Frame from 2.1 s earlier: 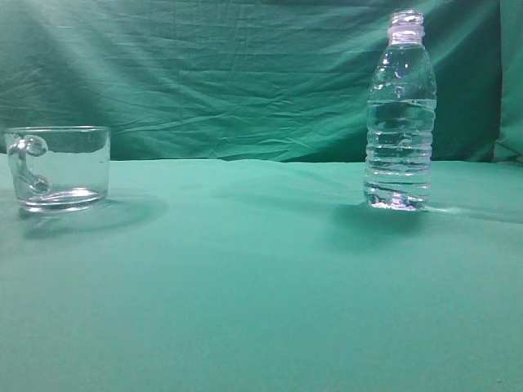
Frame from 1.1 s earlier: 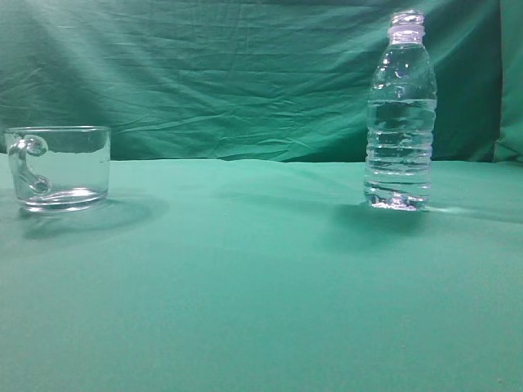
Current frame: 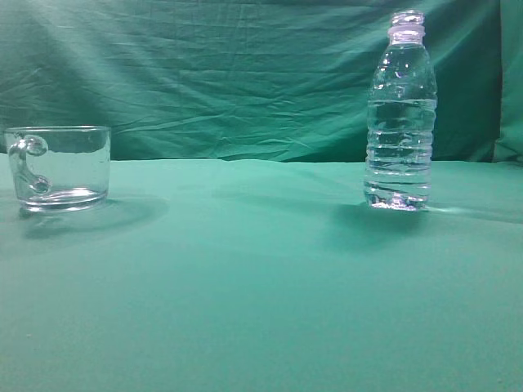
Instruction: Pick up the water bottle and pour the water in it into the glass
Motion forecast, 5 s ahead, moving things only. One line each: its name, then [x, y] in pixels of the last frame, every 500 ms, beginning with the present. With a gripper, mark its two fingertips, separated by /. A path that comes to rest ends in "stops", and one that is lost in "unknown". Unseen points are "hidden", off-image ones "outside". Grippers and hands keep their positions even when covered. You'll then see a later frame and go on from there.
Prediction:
clear plastic water bottle: [401, 115] [401, 115] [401, 115] [401, 115] [400, 115] [397, 113] [382, 76] [293, 11] [207, 43] [164, 87] [147, 98]
robot's right gripper: outside outside [403, 51]/[463, 64] [375, 96]/[432, 108] [365, 115]/[406, 122] [371, 117]/[399, 121] [354, 75]/[376, 77] [268, 3]/[289, 1] [188, 50]/[206, 41] [154, 103]/[166, 87] [143, 120]/[147, 100]

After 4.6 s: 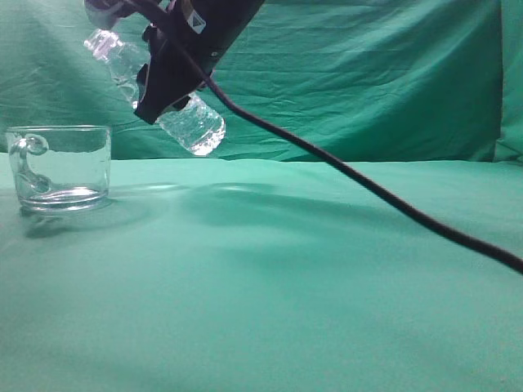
clear plastic water bottle: [156, 96] [145, 99] [142, 102] [149, 103] [149, 103] [149, 103] [149, 103] [162, 57] [175, 11] [306, 15] [473, 34]
robot's right gripper: [150, 110]/[161, 94] [142, 120]/[145, 100] [142, 123]/[139, 101] [153, 122]/[148, 100] [154, 122]/[148, 100] [154, 122]/[147, 100] [154, 122]/[147, 100] [136, 120]/[149, 105] outside outside [441, 30]/[467, 32]

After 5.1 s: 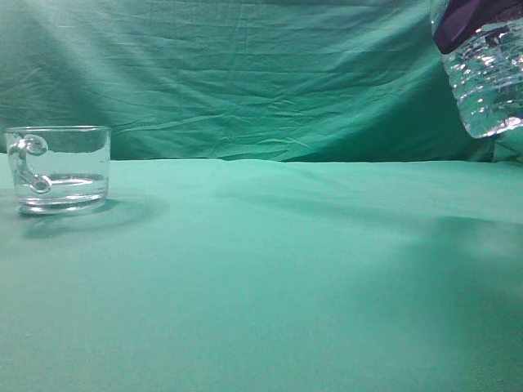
clear plastic water bottle: [480, 32] [434, 81] [377, 107] [372, 116] [371, 115] [374, 114] [378, 114] [380, 114] [389, 114] stops
robot's right gripper: [447, 38]/[473, 40] [407, 99]/[431, 100] [351, 110]/[370, 112] [345, 121]/[364, 122] [342, 122]/[361, 125] [339, 121]/[358, 125] [353, 122]/[372, 122] [356, 123]/[376, 124] [357, 138]/[395, 139] [357, 72]/[400, 76] outside

